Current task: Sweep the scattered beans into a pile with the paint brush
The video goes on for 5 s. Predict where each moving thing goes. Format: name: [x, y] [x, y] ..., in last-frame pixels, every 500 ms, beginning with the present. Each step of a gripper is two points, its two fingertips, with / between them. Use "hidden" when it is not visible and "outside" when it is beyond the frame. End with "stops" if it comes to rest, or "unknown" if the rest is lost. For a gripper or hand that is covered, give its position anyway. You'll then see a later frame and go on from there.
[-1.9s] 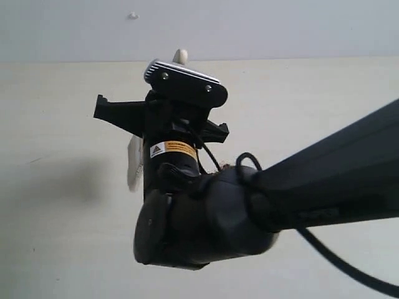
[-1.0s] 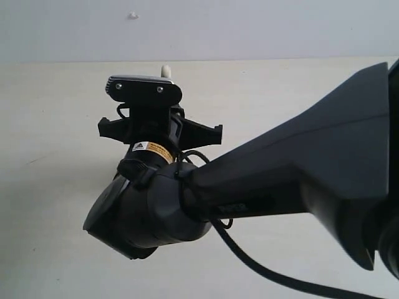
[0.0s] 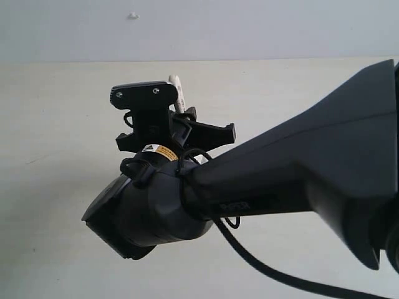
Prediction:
wide paint brush with pale wooden handle: [181, 148] [171, 140] [161, 130] [211, 129] [258, 116] [187, 129] [190, 136] [199, 132] [196, 118] [203, 122] [227, 120]
robot's right gripper: [187, 115]/[193, 114] [174, 103]/[180, 103] [142, 81]/[149, 80] [206, 66]/[214, 64] [252, 52]/[260, 53] [182, 71]/[189, 73] [199, 101]/[205, 102] [210, 94]/[217, 95] [204, 77]/[210, 78] [203, 45]/[210, 42] [200, 101]/[203, 94]

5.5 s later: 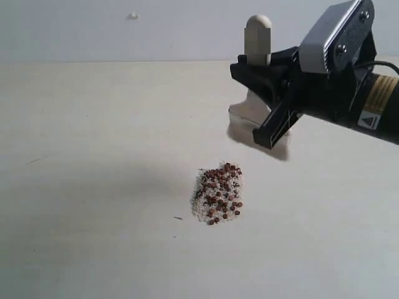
wide paint brush with pale wooden handle: [259, 106] [254, 120] [248, 162] [248, 151] [252, 168] [237, 193] [236, 210] [223, 189] [215, 169] [207, 158] [199, 149]
robot's right gripper: [232, 69]/[237, 63] [227, 99]/[229, 94] [220, 127]/[221, 122] [219, 115]/[220, 110] [218, 140]/[218, 134] [195, 165]/[195, 159] [200, 191]/[200, 184] [191, 174]/[191, 168] [182, 138]/[182, 132] [182, 122]/[182, 117] [199, 95]/[202, 94]

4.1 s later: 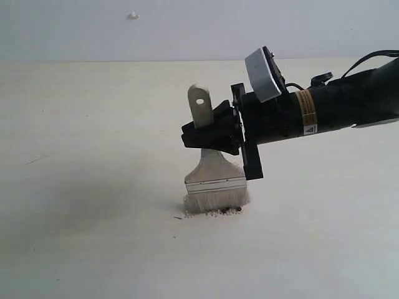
wide paint brush with pale wooden handle: [214, 166] [206, 156] [198, 147] [190, 156] [185, 166] [195, 167] [197, 160] [197, 151] [273, 127] [306, 104] [271, 105]
robot's right gripper: [182, 139]/[183, 134] [181, 109]/[182, 104] [190, 97]/[194, 96] [170, 109]/[176, 108] [175, 122]/[181, 120] [188, 118]/[194, 117] [195, 115]/[202, 114] [190, 101]/[197, 100] [257, 92]/[264, 91] [358, 41]/[367, 41] [232, 71]/[238, 68]

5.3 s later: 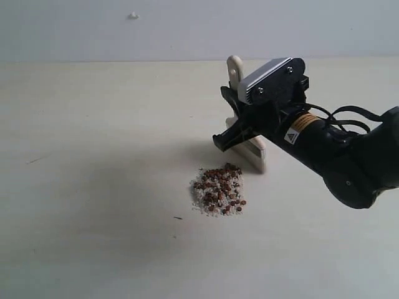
wide paint brush with pale wooden handle: [244, 128] [230, 133] [228, 135] [232, 121] [292, 82] [317, 90] [294, 142] [281, 168] [281, 164] [281, 172] [275, 177]
robot's right gripper: [223, 91]/[228, 88] [210, 99]/[214, 95] [208, 99]/[213, 95] [212, 85]/[217, 81] [279, 39]/[285, 37] [303, 20]/[307, 21] [277, 93]/[279, 95] [263, 125]/[266, 127] [262, 120]/[265, 123] [266, 114]/[281, 124] [312, 20]/[315, 22]

